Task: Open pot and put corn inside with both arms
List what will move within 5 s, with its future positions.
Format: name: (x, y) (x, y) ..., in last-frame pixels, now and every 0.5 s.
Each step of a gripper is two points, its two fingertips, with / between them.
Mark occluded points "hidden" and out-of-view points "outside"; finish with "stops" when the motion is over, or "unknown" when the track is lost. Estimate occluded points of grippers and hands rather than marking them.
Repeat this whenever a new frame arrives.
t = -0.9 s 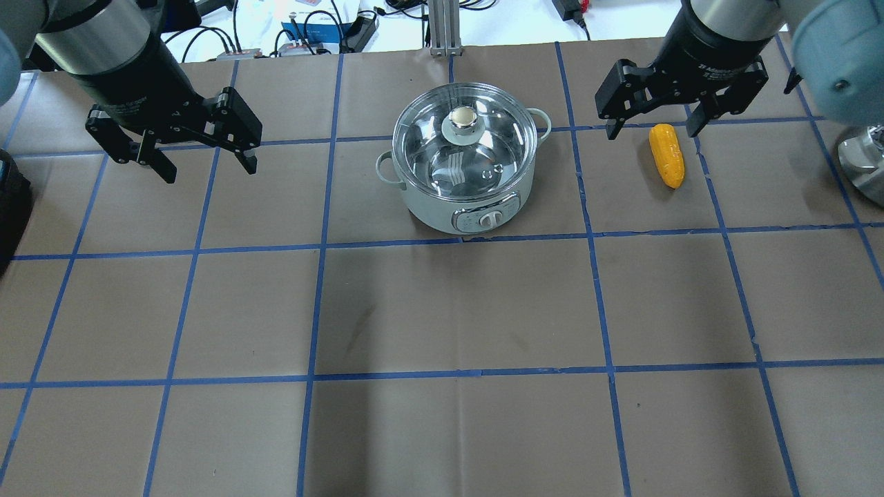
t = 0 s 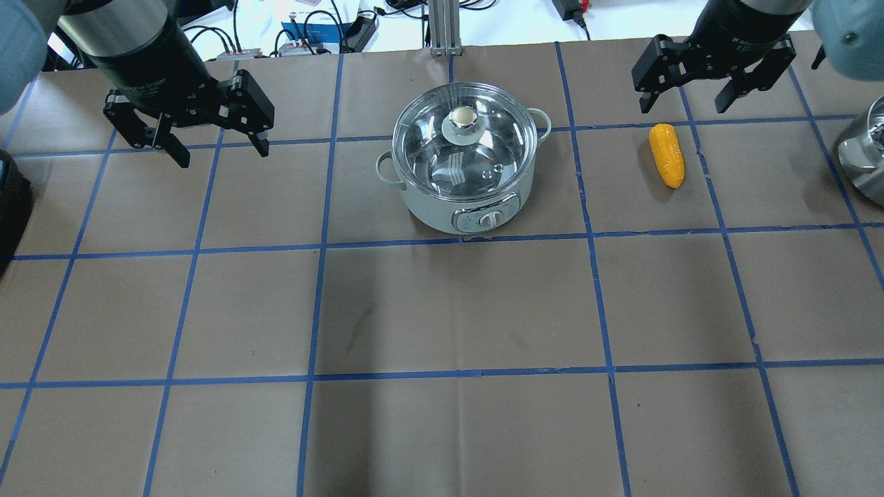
glass pot lid: (464, 138) (464, 138) (464, 138) (464, 136) (463, 132) (396, 125) (290, 138) (264, 159) (270, 178) stops
yellow corn cob: (667, 155) (667, 155) (667, 155) (678, 149) (694, 140) (645, 131) (519, 133) (476, 150) (476, 160) stops
robot's left gripper: (194, 161)/(267, 152) (330, 112)/(391, 103) (422, 118)/(474, 104) (444, 131)/(493, 116) (451, 128)/(479, 119) (358, 93)/(389, 86) (242, 116)/(270, 113) (245, 158)/(269, 157) (234, 158)/(272, 155) (226, 140)/(282, 135) (222, 137)/(293, 139)
robot's right gripper: (645, 108)/(714, 107) (669, 116)/(724, 116) (660, 149)/(702, 146) (659, 153)/(691, 151) (676, 139)/(695, 138) (649, 111)/(671, 110) (493, 118)/(514, 117) (460, 153)/(480, 152) (467, 158)/(494, 155) (476, 122)/(531, 117) (564, 121)/(633, 116)

